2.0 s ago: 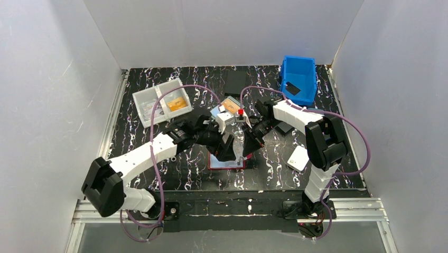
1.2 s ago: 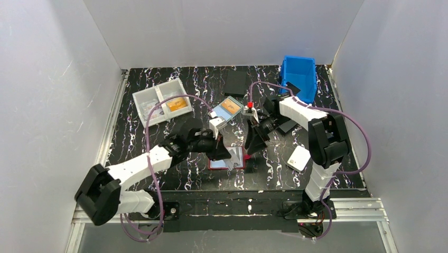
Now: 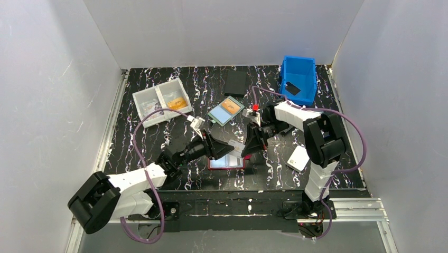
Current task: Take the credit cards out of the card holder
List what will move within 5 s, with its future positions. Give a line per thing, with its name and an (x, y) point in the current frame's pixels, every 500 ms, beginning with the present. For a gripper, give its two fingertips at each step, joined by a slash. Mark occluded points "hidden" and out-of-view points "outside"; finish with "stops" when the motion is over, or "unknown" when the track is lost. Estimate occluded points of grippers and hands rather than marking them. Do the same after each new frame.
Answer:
silver credit card: (236, 148) (236, 153) (233, 152) (226, 148) (201, 135) (166, 116) (150, 108) stops
robot's left gripper: (230, 144)/(234, 146) (215, 129)/(228, 142) (230, 148)/(235, 155) (233, 152)/(233, 152) (180, 123)/(181, 124) (152, 107)/(152, 108) (149, 104)/(149, 104) (150, 109)/(151, 109) (144, 106)/(148, 106) (137, 100)/(154, 97) (186, 132)/(196, 130)
robot's right gripper: (241, 154)/(241, 154) (243, 158)/(243, 158) (242, 159)/(242, 159) (244, 160)/(241, 156) (248, 149)/(248, 142) (247, 146)/(247, 139) stops

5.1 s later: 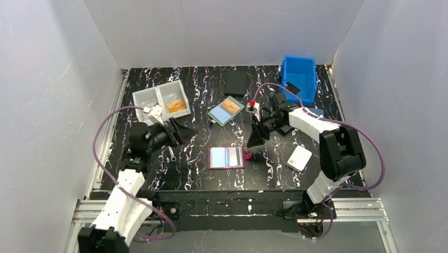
robot's left gripper: (187, 133)/(197, 130) (214, 160)/(224, 159) (222, 159)/(234, 158) (225, 157)/(237, 155) (225, 158)/(237, 156) (228, 157)/(236, 155) (229, 157)/(234, 155) (228, 157)/(229, 157) (225, 160)/(225, 159) (223, 162)/(223, 161) (223, 163)/(225, 161)
robot's right gripper: (246, 146)/(248, 143) (241, 148)/(241, 148) (239, 154)/(240, 153) stops

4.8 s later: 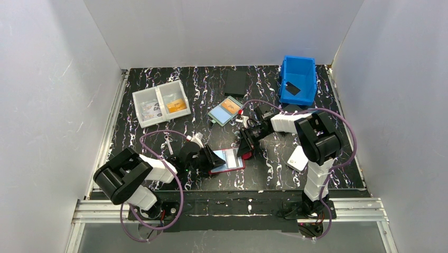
robot's left gripper: (223, 163)/(225, 161) (224, 160)/(226, 159) (219, 153)/(224, 150) (224, 149)/(226, 147) (228, 153)/(229, 151) (226, 154)/(230, 150) (227, 157)/(230, 155) stops

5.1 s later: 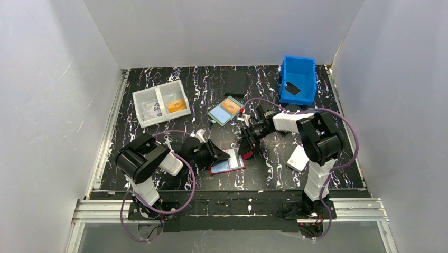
grey card with black stripe: (234, 159) (233, 159) (233, 159) (232, 159) (231, 160) (229, 158) (228, 153) (228, 149) (230, 147) (234, 145) (243, 146)
robot's left gripper: (228, 158)/(230, 156) (228, 158)/(230, 156) (227, 158)/(229, 156) (228, 158)/(228, 157) (226, 160)/(227, 159) (220, 161)/(220, 161) (211, 157)/(211, 157) (215, 149)/(216, 149) (227, 146)/(227, 146) (226, 146)/(228, 146) (215, 150)/(221, 144)
robot's right gripper: (238, 154)/(239, 153) (238, 155)/(239, 155) (238, 156)/(238, 156) (237, 156)/(237, 156) (236, 156)/(237, 157) (234, 157)/(235, 158) (234, 157)/(236, 157) (237, 153)/(238, 148) (232, 148)/(233, 146) (231, 144)/(231, 144) (239, 138)/(239, 138)

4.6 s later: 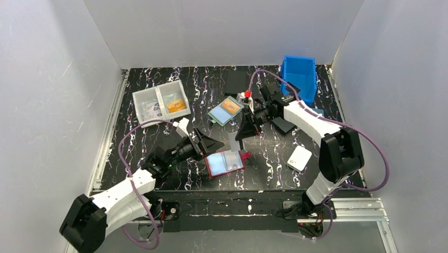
grey card with black stripe: (236, 141) (244, 148) (252, 154) (246, 156) (241, 158) (237, 155) (232, 152) (229, 151) (228, 152) (237, 157) (243, 161)
robot's left gripper: (216, 150)/(224, 144) (216, 150)/(220, 141) (221, 154)/(225, 151) (231, 157)/(237, 159) (241, 155)/(242, 154) (237, 154)/(238, 154) (227, 146)/(227, 146) (224, 146)/(224, 146) (220, 143)/(223, 148) (205, 146)/(217, 157) (211, 149)/(222, 166)
robot's right gripper: (235, 138)/(235, 138) (247, 136)/(247, 136) (253, 157)/(253, 157) (246, 160)/(246, 160) (244, 163)/(244, 163) (252, 170)/(243, 160) (239, 162)/(237, 140) (231, 163)/(234, 151) (231, 156)/(231, 156) (249, 163)/(249, 163) (250, 163)/(250, 163)

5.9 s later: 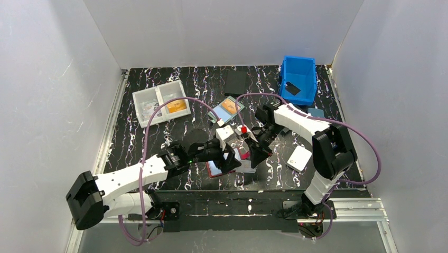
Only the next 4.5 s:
grey card with black stripe: (245, 166) (227, 155) (205, 142) (182, 128) (160, 117) (149, 112) stops
robot's left gripper: (234, 151)/(241, 163) (240, 153)/(245, 161) (239, 158)/(243, 164) (243, 163)/(244, 163) (183, 128)/(184, 128) (151, 108)/(151, 108) (151, 110)/(151, 110) (151, 107)/(151, 107) (146, 112)/(152, 108) (130, 101)/(147, 91)
robot's right gripper: (251, 167)/(251, 167) (252, 166)/(252, 166) (251, 164)/(251, 164) (252, 165)/(251, 164) (261, 156)/(261, 142) (259, 150)/(261, 137) stops

